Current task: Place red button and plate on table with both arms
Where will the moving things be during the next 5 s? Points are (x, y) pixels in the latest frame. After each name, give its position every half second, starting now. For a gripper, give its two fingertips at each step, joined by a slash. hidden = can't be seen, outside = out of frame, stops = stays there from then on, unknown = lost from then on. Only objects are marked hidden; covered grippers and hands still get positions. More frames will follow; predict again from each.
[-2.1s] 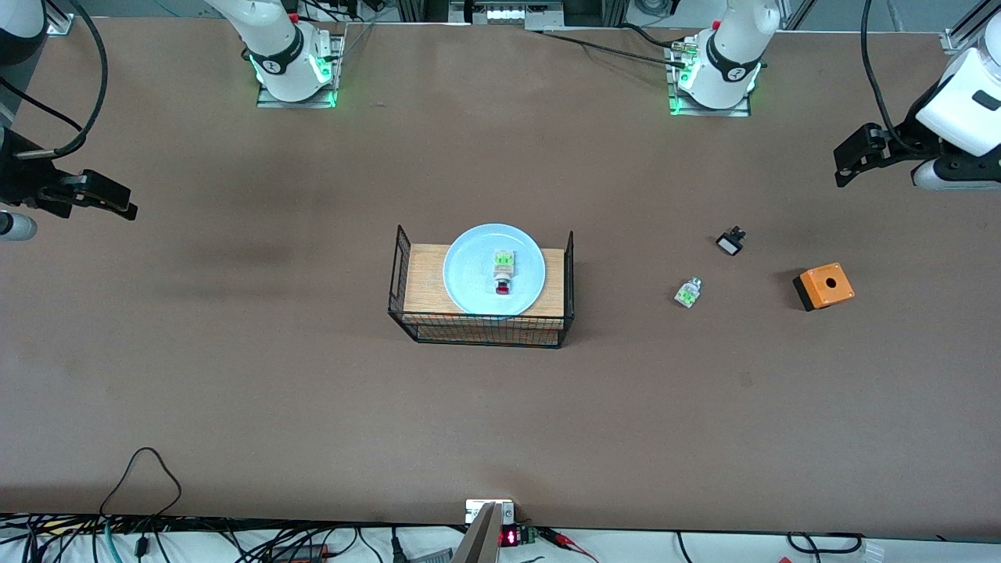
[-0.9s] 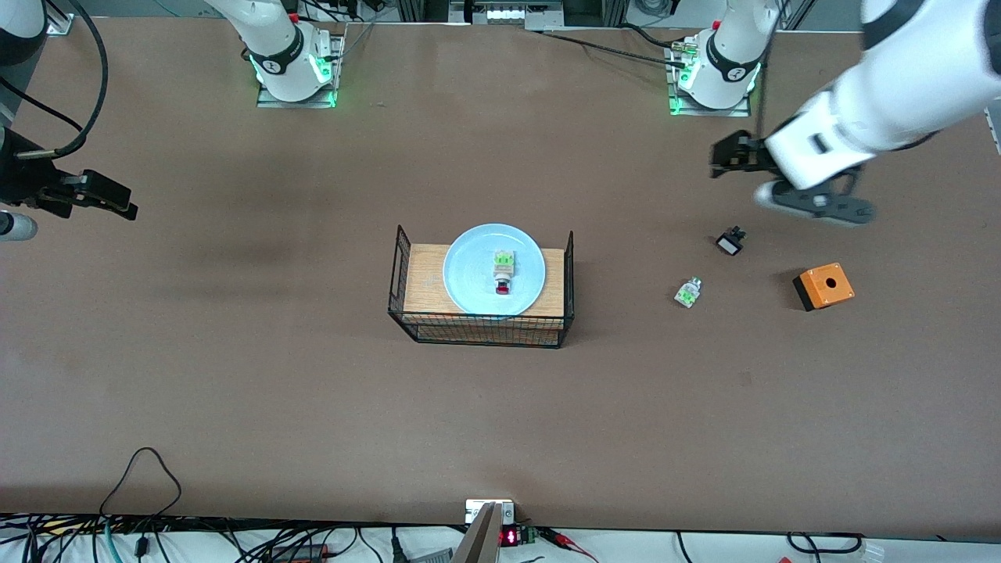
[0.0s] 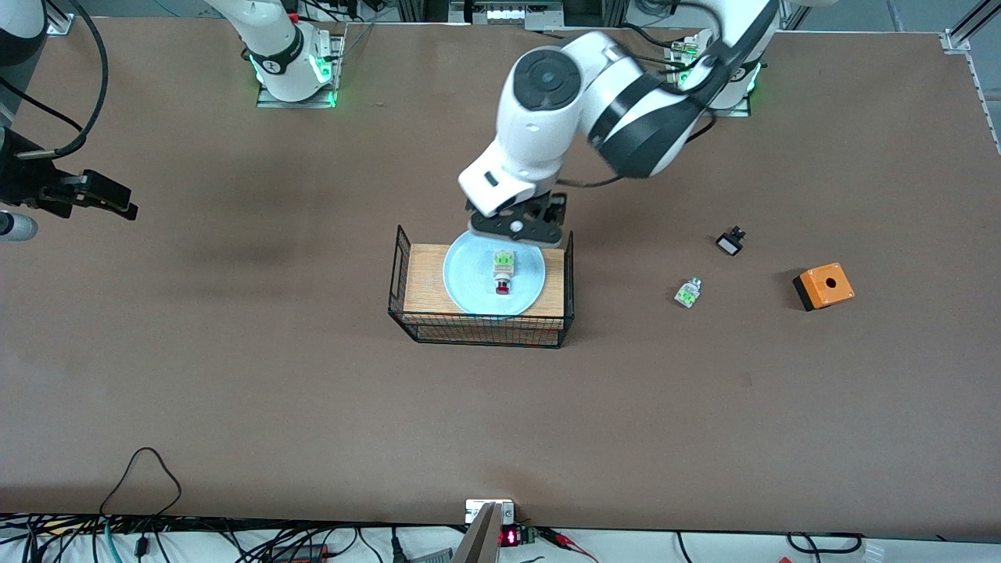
red push button: (504, 272) (504, 272) (503, 272) (503, 272) (503, 272) (560, 250) hidden hidden hidden (754, 325) (754, 325)
robot's left gripper: (485, 218)/(537, 227) (469, 247)/(517, 257) (477, 262)/(524, 271) (489, 268)/(511, 272) (492, 266)/(513, 270) (581, 242)/(606, 244) (708, 286)/(730, 292) (751, 317)/(769, 325) (740, 321)/(763, 332) (750, 321)/(792, 342) (778, 312)/(827, 330)
robot's right gripper: (71, 212)/(132, 215) (76, 215)/(136, 218) (82, 220)/(141, 222) (85, 222)/(144, 224) (85, 222)/(144, 224) (93, 210)/(150, 213) (253, 169)/(307, 184) (367, 199)/(416, 219) (428, 226)/(467, 252) (445, 234)/(478, 265) (450, 239)/(478, 266)

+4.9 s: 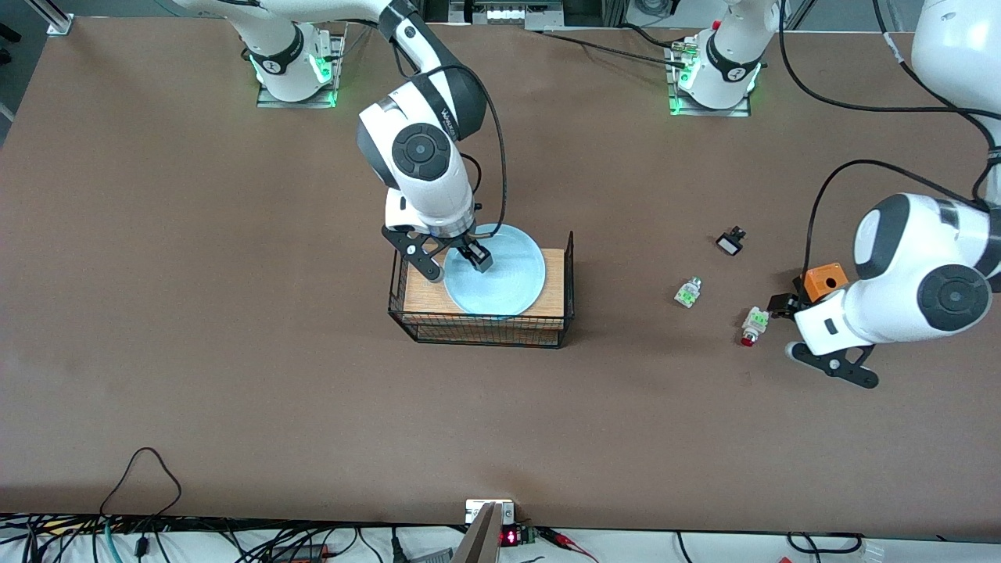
light blue plate: (494, 271) (502, 275) (508, 277) (458, 258) (404, 237) (348, 237) (293, 251) (251, 264) (262, 268) stops
robot's left gripper: (775, 314)/(823, 333) (812, 280)/(870, 298) (819, 228)/(883, 239) (816, 220)/(879, 228) (819, 219)/(883, 226) (816, 219)/(880, 226) (816, 217)/(880, 225) (816, 214)/(879, 222) (816, 210)/(878, 217) (817, 201)/(880, 208) (820, 202)/(883, 208)
robot's right gripper: (449, 238)/(478, 266) (459, 248)/(473, 261) (470, 251)/(472, 253) (454, 234)/(455, 235) (377, 202)/(378, 203) (244, 222)/(246, 222) (165, 235)/(167, 235) (207, 260)/(208, 260) (216, 269)/(217, 269) (205, 267)/(229, 266) (220, 262)/(263, 266)

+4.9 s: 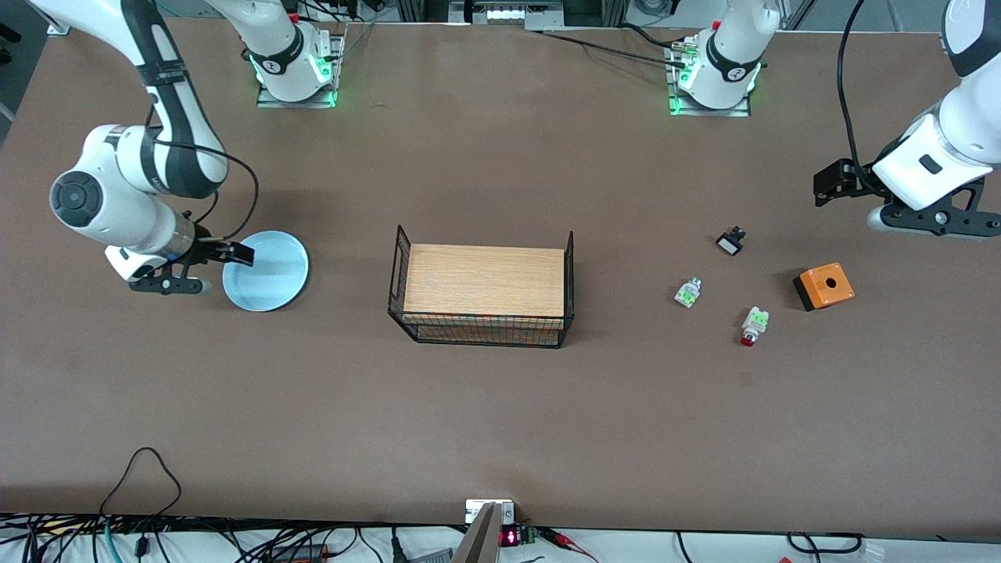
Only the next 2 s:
robot's right gripper: (207, 260)/(249, 263) (221, 252)/(270, 259) (109, 232)/(167, 244) (59, 220)/(118, 228) (56, 202)/(115, 208)

